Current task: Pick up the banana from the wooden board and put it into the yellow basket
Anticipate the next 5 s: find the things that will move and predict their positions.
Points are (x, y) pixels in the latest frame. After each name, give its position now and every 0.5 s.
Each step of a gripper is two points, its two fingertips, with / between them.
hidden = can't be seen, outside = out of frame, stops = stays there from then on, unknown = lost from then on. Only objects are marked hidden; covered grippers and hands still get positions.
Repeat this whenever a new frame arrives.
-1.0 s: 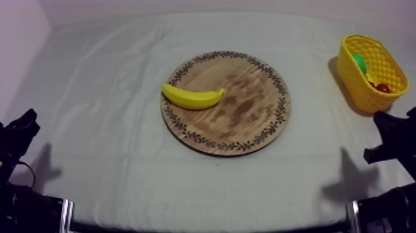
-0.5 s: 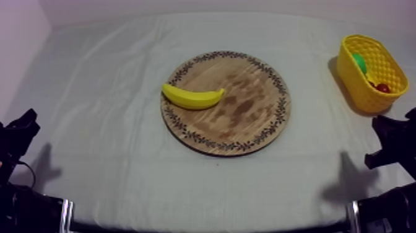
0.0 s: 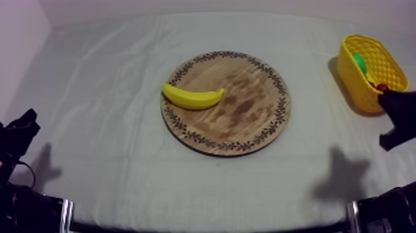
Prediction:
yellow banana: (193, 99) (193, 99) (193, 99) (193, 99) (193, 99) (193, 99) (193, 99) (193, 99) (197, 95) (217, 81) (237, 67)
robot's right gripper: (386, 105)/(392, 101) (381, 22)/(385, 16) outside (222, 25)/(226, 17) (210, 70)/(224, 33) (208, 79)/(227, 35) (207, 98)/(222, 57) (198, 112)/(209, 73) (192, 111)/(203, 74) (194, 99)/(199, 83) (225, 82)/(231, 65)

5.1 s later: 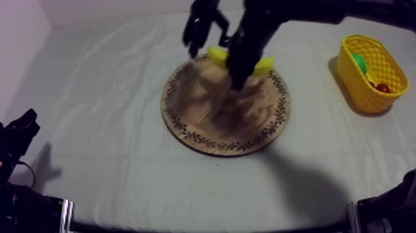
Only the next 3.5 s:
yellow banana: (241, 64) (315, 25) (368, 29) (385, 49) (379, 64) (371, 75) (371, 77) (371, 80)
robot's right gripper: (240, 74)/(246, 58) (315, 35)/(324, 22) (373, 36)/(383, 26) (387, 59)/(396, 51) (376, 72)/(386, 63) (371, 69)/(388, 57) (380, 68)/(381, 68) (391, 100)/(391, 100)

